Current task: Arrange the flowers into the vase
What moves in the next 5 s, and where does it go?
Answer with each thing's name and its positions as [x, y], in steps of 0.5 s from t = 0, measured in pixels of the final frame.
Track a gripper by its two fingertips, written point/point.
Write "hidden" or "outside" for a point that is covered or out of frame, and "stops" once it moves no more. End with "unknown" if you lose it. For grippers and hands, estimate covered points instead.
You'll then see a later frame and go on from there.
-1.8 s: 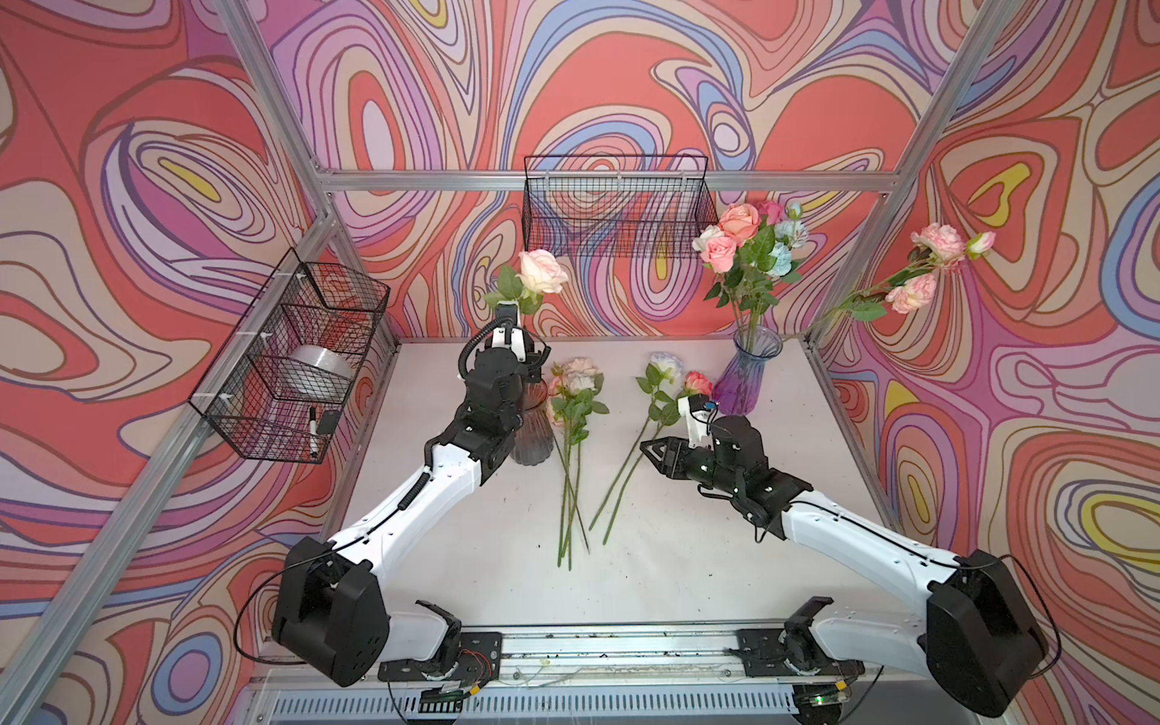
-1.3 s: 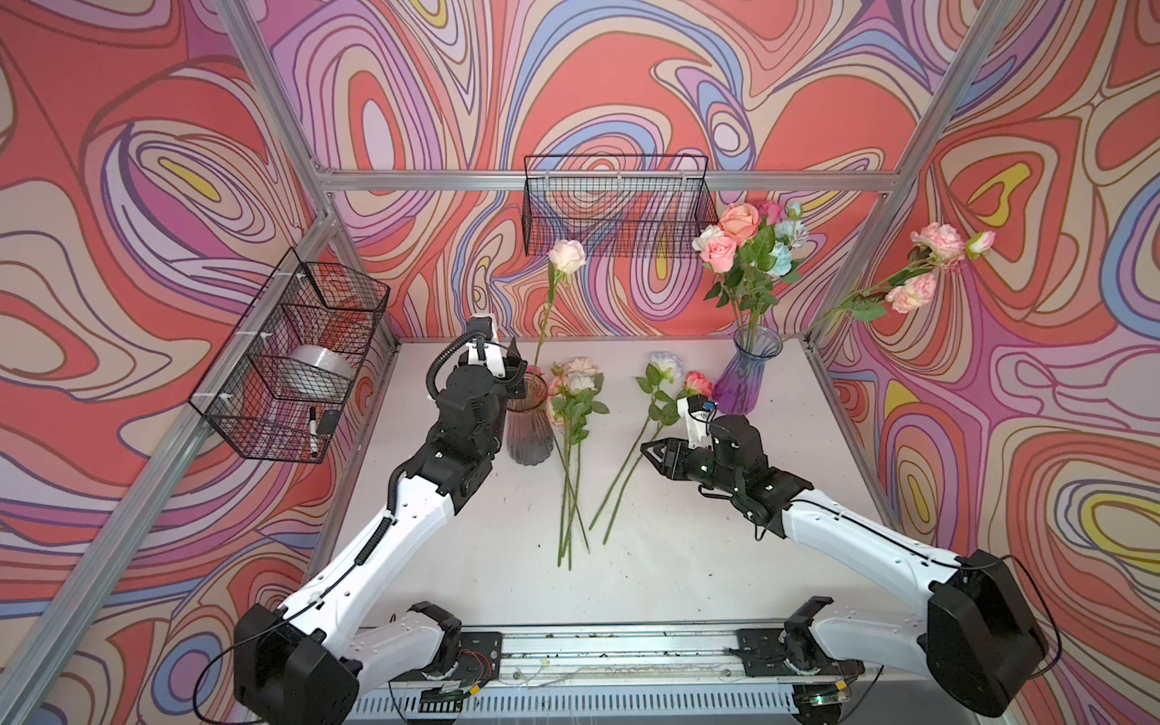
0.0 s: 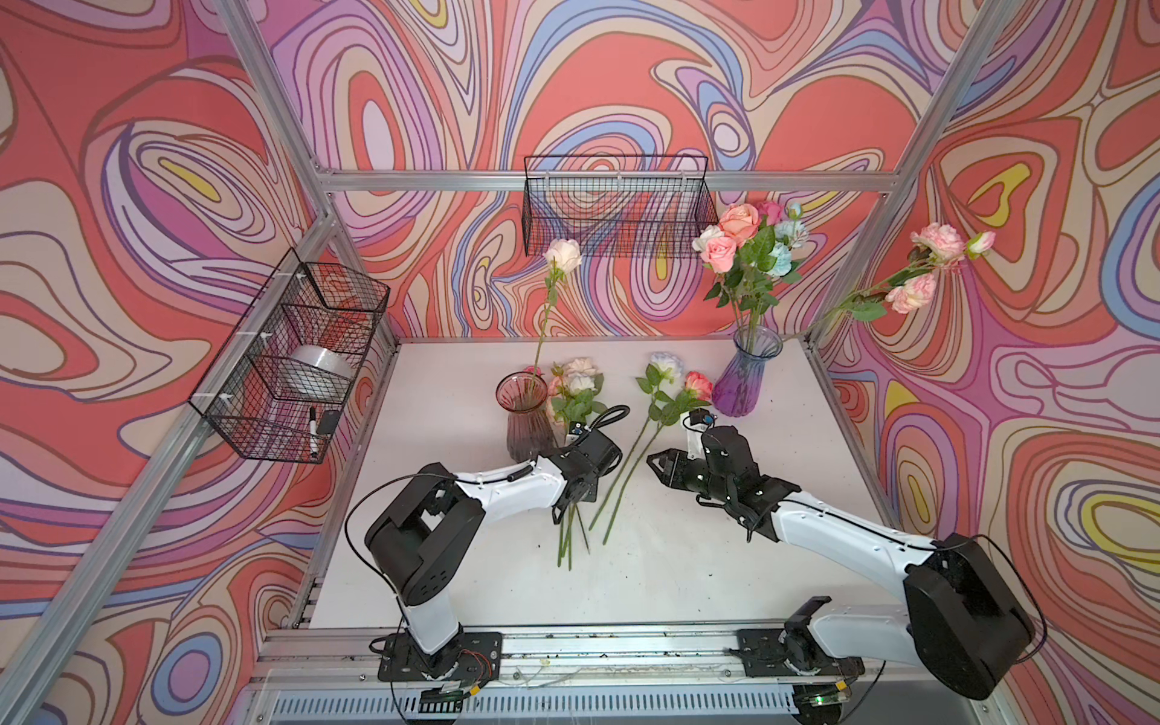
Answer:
hot pink rosebud: [553, 440] [563, 436] [570, 416] [582, 381] [614, 376] [615, 382] [612, 391] [609, 399] [608, 395] [550, 315] [486, 238]
bluish white rose: [573, 442] [586, 447] [598, 451] stops
robot's left gripper: [564, 479]/[578, 480] [568, 480]/[569, 480] [573, 470]/[574, 470] [571, 458]/[572, 458] [595, 466]/[596, 467] [581, 459]/[604, 468] [595, 391]/[619, 398] [595, 419]/[611, 423] [609, 425]/[610, 425] [574, 365]/[576, 365] [490, 273]/[491, 273]
robot's right gripper: [648, 459]/[658, 461] [649, 457]/[658, 459] [649, 457]/[658, 459] [635, 446]/[648, 448] [600, 429]/[604, 430] [592, 440]/[592, 440] [590, 460]/[590, 460] [592, 460]/[592, 460] [590, 459]/[594, 458] [608, 454]/[618, 451] [615, 456]/[626, 453]

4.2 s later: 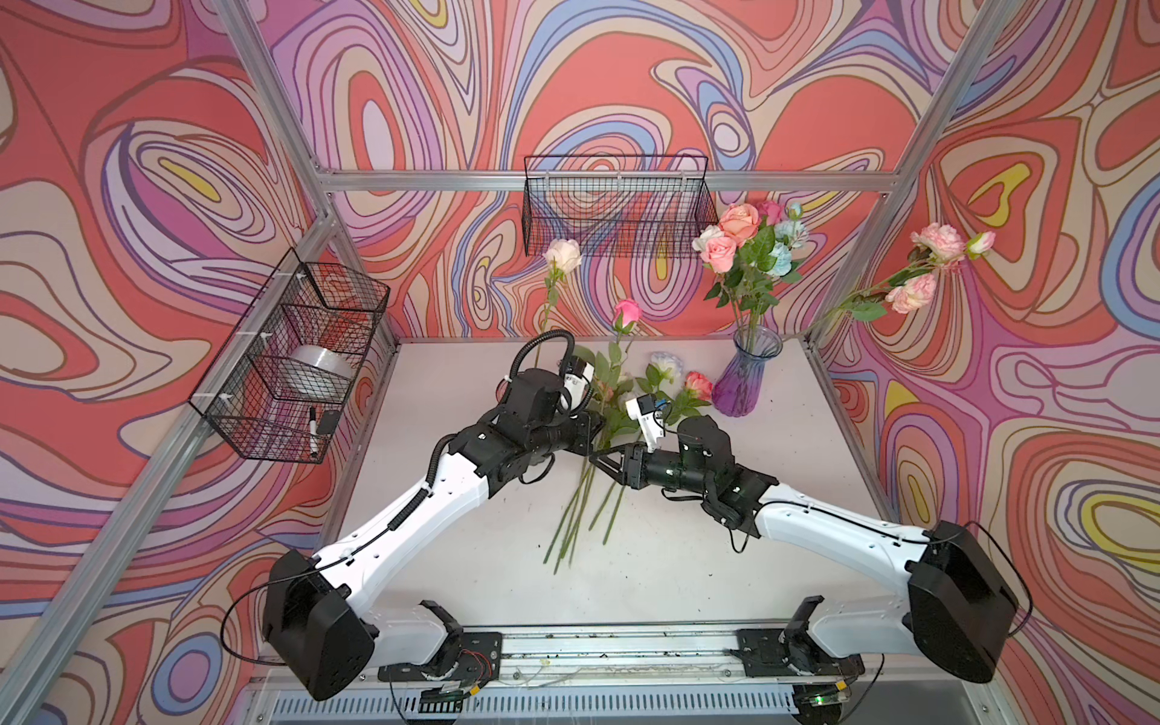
hot pink rosebud: [607, 393] [511, 263] [469, 221] [478, 260] [501, 301] [515, 315] stops
robot's left gripper: [603, 421]/[604, 421] [530, 323]/[532, 324] [491, 272]/[493, 272] [503, 310]/[504, 310] [509, 351]/[518, 350] [495, 355]/[512, 354] [544, 440]/[556, 443] [573, 463]/[585, 466] [580, 449]/[594, 453] stops
robot's right gripper: [590, 457]/[598, 455] [615, 454]/[625, 452] [616, 459]/[626, 457] [616, 462]/[627, 460] [614, 464]/[625, 461] [616, 462]/[627, 460] [668, 454]/[681, 458] stops

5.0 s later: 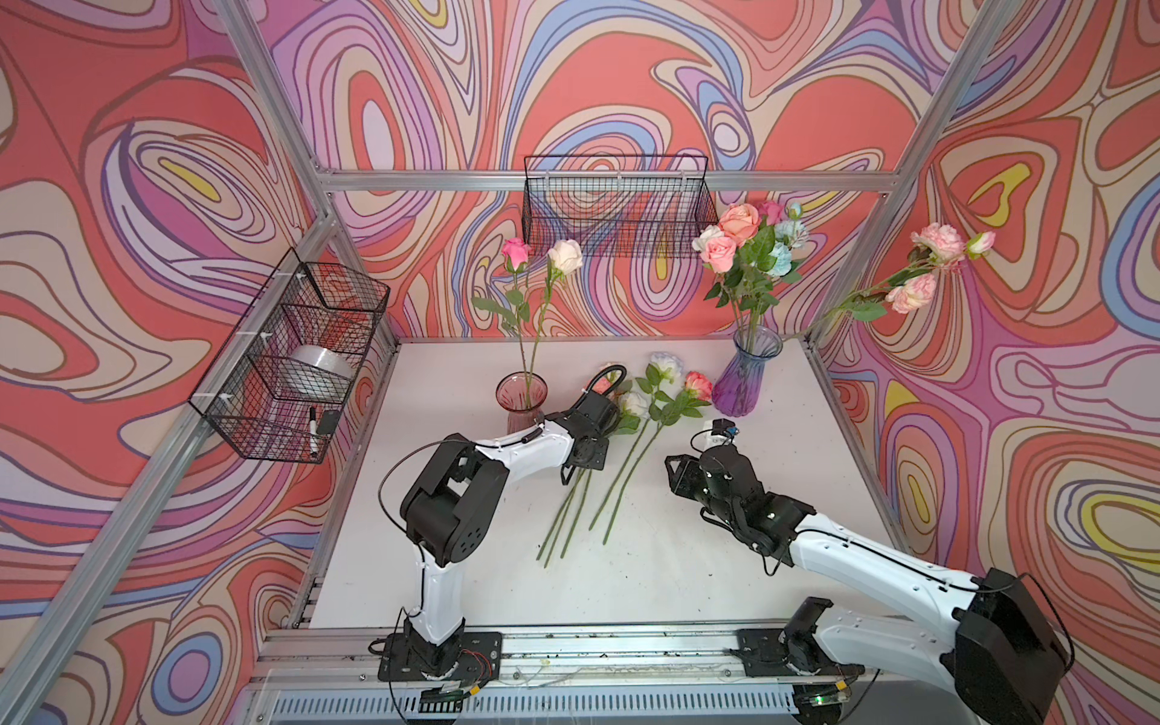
peach multi-bloom flower spray: [585, 433] [584, 410] [577, 371] [541, 304] [496, 240] [449, 249] [457, 315] [460, 347] [455, 350] [472, 334] [465, 332]
robot's left gripper: [586, 453]/[588, 454] [583, 423]/[585, 423] [577, 419]/[578, 420] [554, 371]/[555, 371] [527, 303]/[529, 303] [483, 282]/[484, 282] [491, 335]/[496, 334] [491, 355]/[512, 353] [470, 356]/[504, 357] [497, 353]/[534, 356] [503, 389]/[548, 393]
robot's right gripper: [667, 459]/[680, 463] [667, 458]/[679, 462] [637, 456]/[650, 458] [627, 454]/[645, 454] [620, 451]/[636, 449] [629, 451]/[645, 449] stops

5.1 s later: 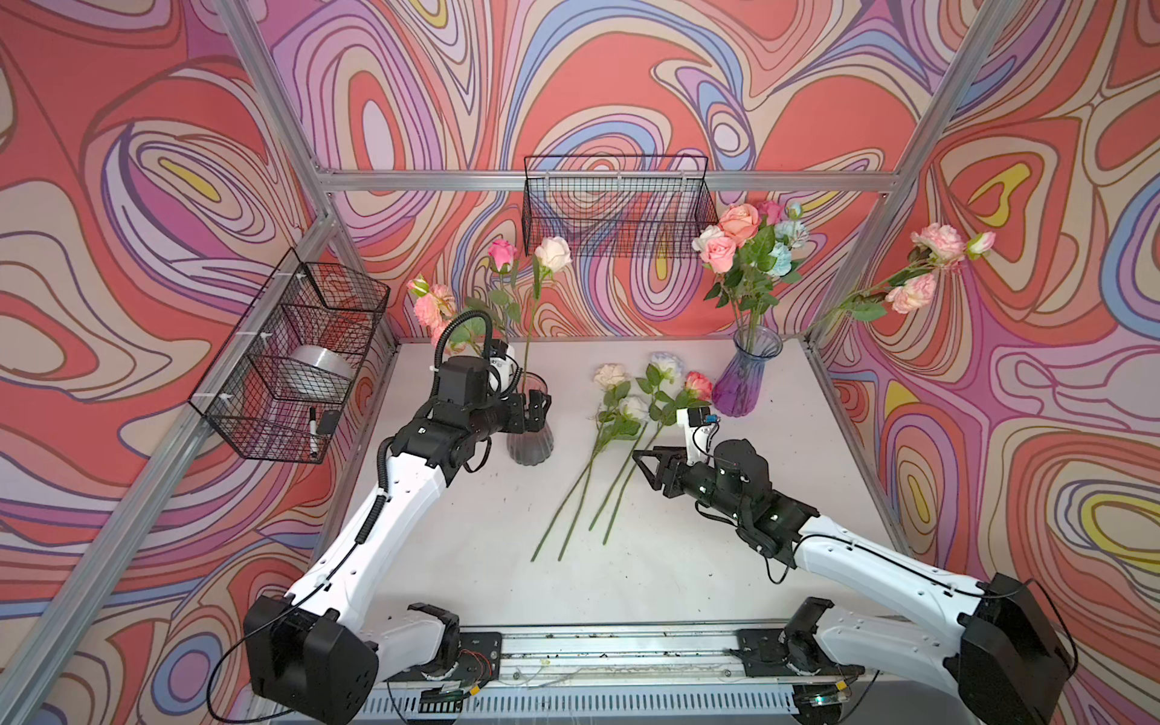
bluish white rose: [596, 455] [596, 455] [596, 455] [596, 455] [596, 455] [598, 442] [603, 396] [592, 352] [589, 364] [583, 364] [573, 326]
robot's left gripper: [506, 397]/[549, 400] [518, 409]/[546, 415] [571, 468]/[581, 472] [575, 482]/[584, 486] [573, 486]/[579, 489] [578, 480]/[579, 480] [580, 449]/[581, 449] [574, 425]/[576, 426] [572, 437]/[573, 438] [571, 437]/[572, 438] [518, 435]/[547, 442]
robot's right gripper: [634, 453]/[652, 450] [638, 449]/[654, 448] [656, 455]/[665, 456] [663, 454]/[672, 456] [661, 455]/[671, 457] [661, 454]/[671, 456] [658, 451]/[669, 453] [633, 436]/[646, 434] [576, 408]/[584, 404] [567, 403]/[567, 403] [558, 381]/[558, 381]

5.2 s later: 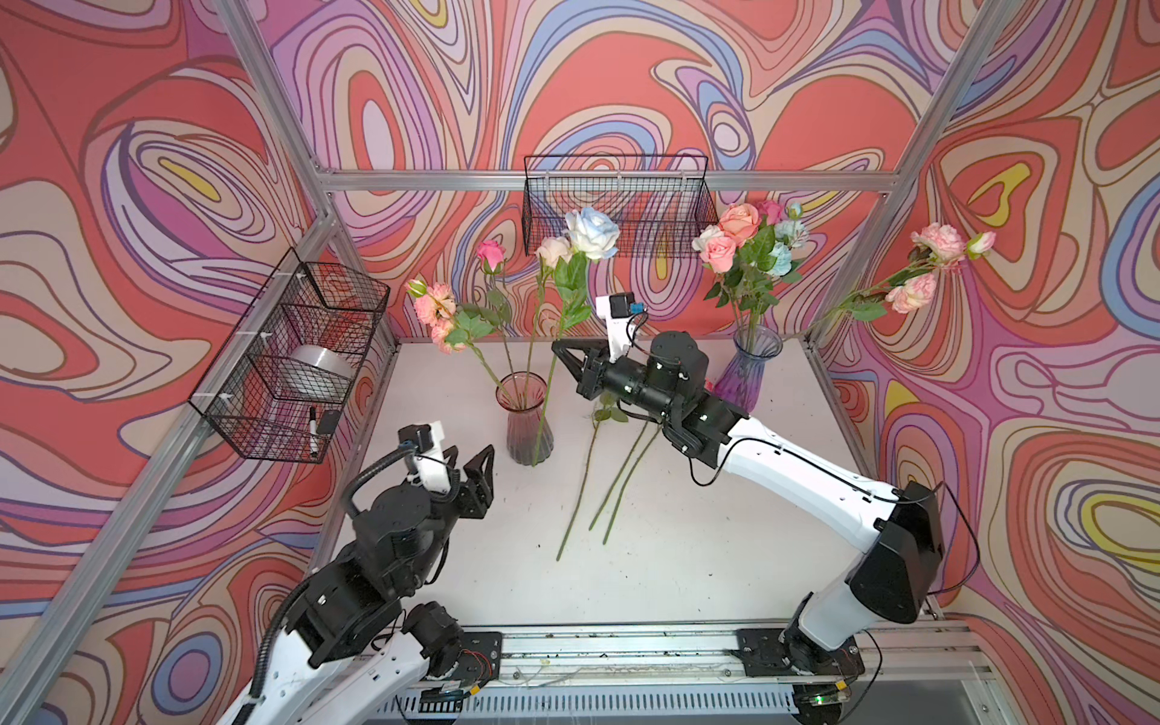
bluish white rose: [569, 301] [551, 259] [557, 248] [550, 262] [542, 315] [543, 340] stops
robot's left gripper: [461, 447]/[494, 448] [416, 481]/[449, 475] [417, 483]/[452, 478] [417, 483]/[452, 477] [417, 483]/[452, 477] [423, 482]/[458, 477] [472, 446]/[507, 446] [504, 406]/[546, 412] [487, 411]/[529, 415] [476, 409]/[517, 409] [476, 409]/[516, 407]
robot's right gripper: [554, 345]/[554, 345] [545, 297]/[545, 297] [541, 307]/[541, 307] [542, 278]/[542, 278] [530, 344]/[542, 340] [541, 396]/[557, 390] [600, 412]/[615, 411] [596, 428]/[609, 432] [593, 422]/[598, 425] [596, 416]/[596, 416] [602, 400]/[602, 400]

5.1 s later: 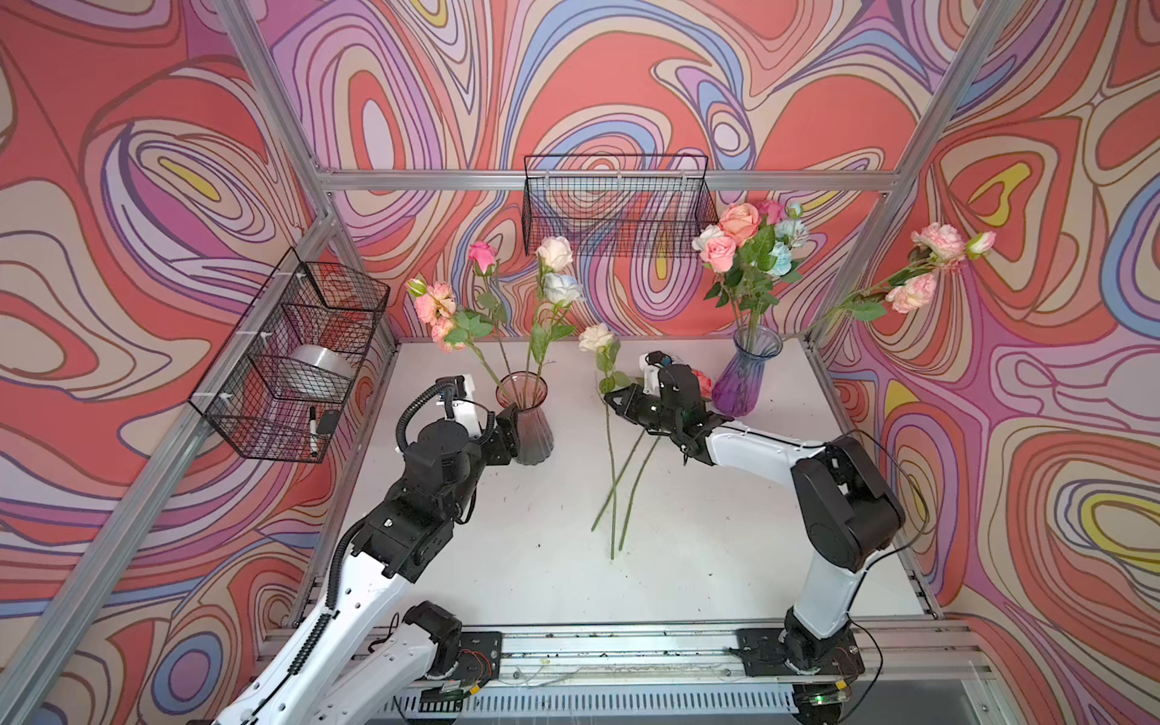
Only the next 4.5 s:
cream rose: [605, 410] [611, 370] [596, 312] [572, 259] [557, 208] [541, 227] [515, 318] stops
robot's left gripper: [475, 409]/[515, 407] [469, 409]/[509, 406] [459, 410]/[500, 406] [430, 417]/[471, 407] [435, 417]/[475, 407] [435, 417]/[475, 407] [435, 416]/[475, 407] [439, 416]/[478, 406] [456, 415]/[490, 409] [524, 414]/[549, 415]
robot's right gripper: [605, 397]/[605, 397] [611, 374]/[611, 374] [599, 336]/[599, 336] [568, 262]/[568, 262] [555, 243]/[555, 243] [544, 246]/[544, 246] [515, 343]/[515, 343] [518, 356]/[529, 352] [573, 368]/[586, 365] [670, 410]/[680, 413]

